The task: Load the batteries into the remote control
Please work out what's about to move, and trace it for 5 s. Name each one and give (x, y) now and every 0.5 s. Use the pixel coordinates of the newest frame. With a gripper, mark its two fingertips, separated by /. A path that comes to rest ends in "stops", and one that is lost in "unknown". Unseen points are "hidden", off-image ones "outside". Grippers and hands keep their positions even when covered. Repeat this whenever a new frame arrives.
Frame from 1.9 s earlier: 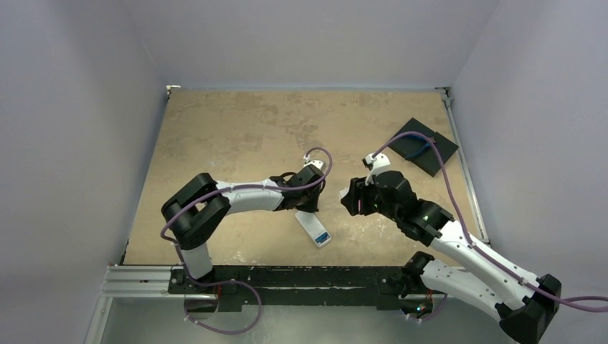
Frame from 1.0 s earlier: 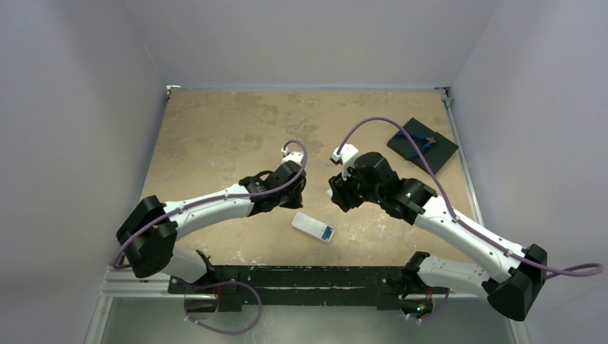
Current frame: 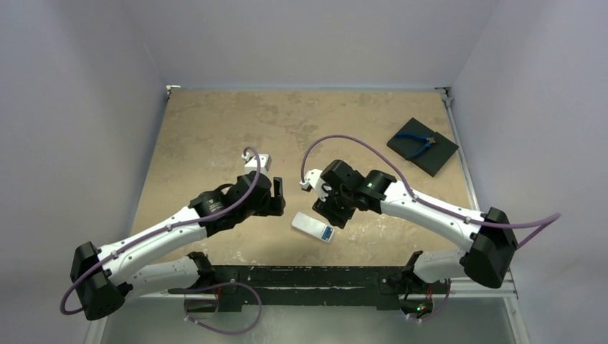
robot's left gripper: (262, 201)/(284, 202) (251, 196)/(273, 198) stops
robot's right gripper: (332, 222)/(339, 209) (329, 233)/(334, 220) (329, 237)/(334, 224) (330, 239)/(335, 226) (328, 239)/(334, 226) (328, 240)/(334, 227) (327, 240)/(334, 228) (328, 239)/(334, 226) (328, 237)/(334, 225) stops

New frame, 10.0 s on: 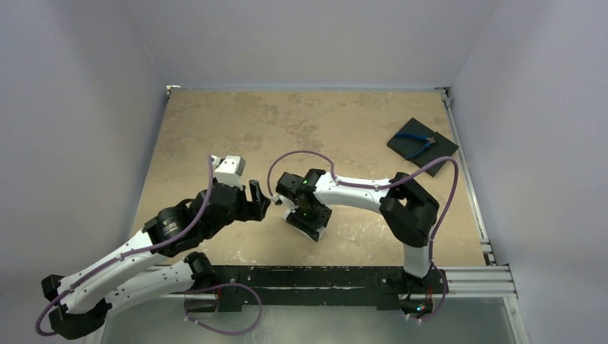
robot's right gripper: (316, 238)/(324, 226) (313, 237)/(321, 225) (310, 235)/(319, 224) (305, 231)/(315, 220) (298, 231)/(315, 211) (301, 224)/(322, 207) (304, 230)/(326, 216) (311, 225)/(331, 212) (309, 236)/(327, 223) (305, 247)/(324, 231) (304, 244)/(322, 230)

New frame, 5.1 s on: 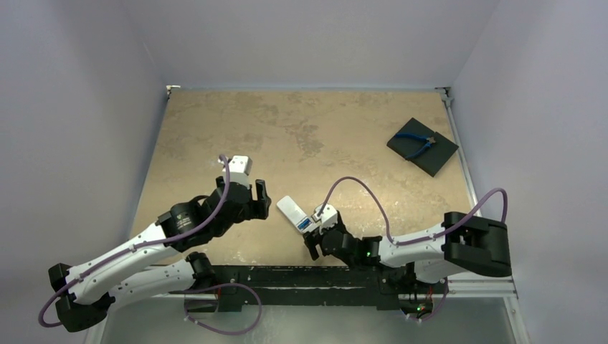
robot's left gripper: (246, 197)/(270, 200) (246, 197)/(270, 200) (247, 197)/(270, 200) (247, 197)/(270, 200) (247, 197)/(270, 200) (247, 197)/(270, 200) (248, 198)/(271, 201) (263, 187)/(281, 188) (283, 185)/(296, 186) (282, 189)/(294, 189) (288, 198)/(297, 199)

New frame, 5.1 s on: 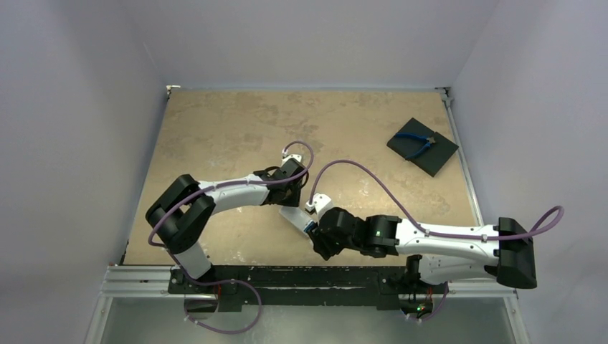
robot's left gripper: (288, 201)/(296, 202) (287, 210)/(295, 211) (281, 207)/(293, 209) (273, 219)/(289, 219) (281, 244)/(293, 242) (295, 233)/(304, 231) (293, 221)/(301, 219) (276, 222)/(288, 221) (255, 198)/(273, 199) (241, 192)/(265, 196) (242, 194)/(266, 198)
robot's right gripper: (316, 247)/(326, 237) (319, 251)/(330, 240) (316, 245)/(326, 233) (318, 235)/(328, 225) (319, 226)/(330, 216) (321, 224)/(330, 212) (323, 230)/(331, 217) (318, 232)/(328, 221) (315, 233)/(326, 224) stops

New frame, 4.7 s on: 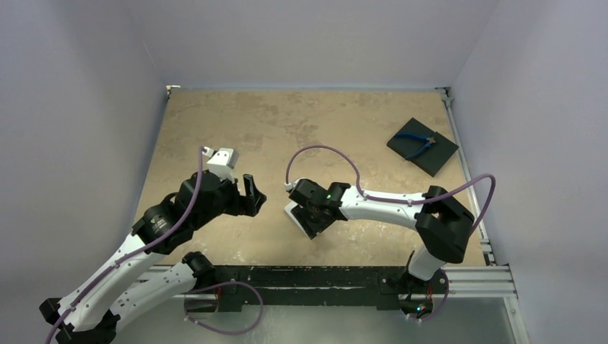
robot's left gripper: (241, 192)/(265, 196) (242, 194)/(266, 199) (242, 194)/(266, 199) (241, 194)/(265, 199) (241, 194)/(265, 199) (241, 194)/(265, 199) (241, 194)/(265, 199) (242, 194)/(265, 199) (242, 194)/(265, 199) (245, 195)/(269, 200) (262, 199)/(283, 200)
robot's right gripper: (311, 233)/(322, 225) (311, 234)/(322, 225) (308, 233)/(320, 224) (310, 235)/(322, 226) (310, 235)/(321, 226) (308, 235)/(320, 226) (307, 234)/(319, 225) (305, 235)/(321, 223) (301, 235)/(322, 219) (301, 224)/(325, 210) (309, 222)/(334, 211)

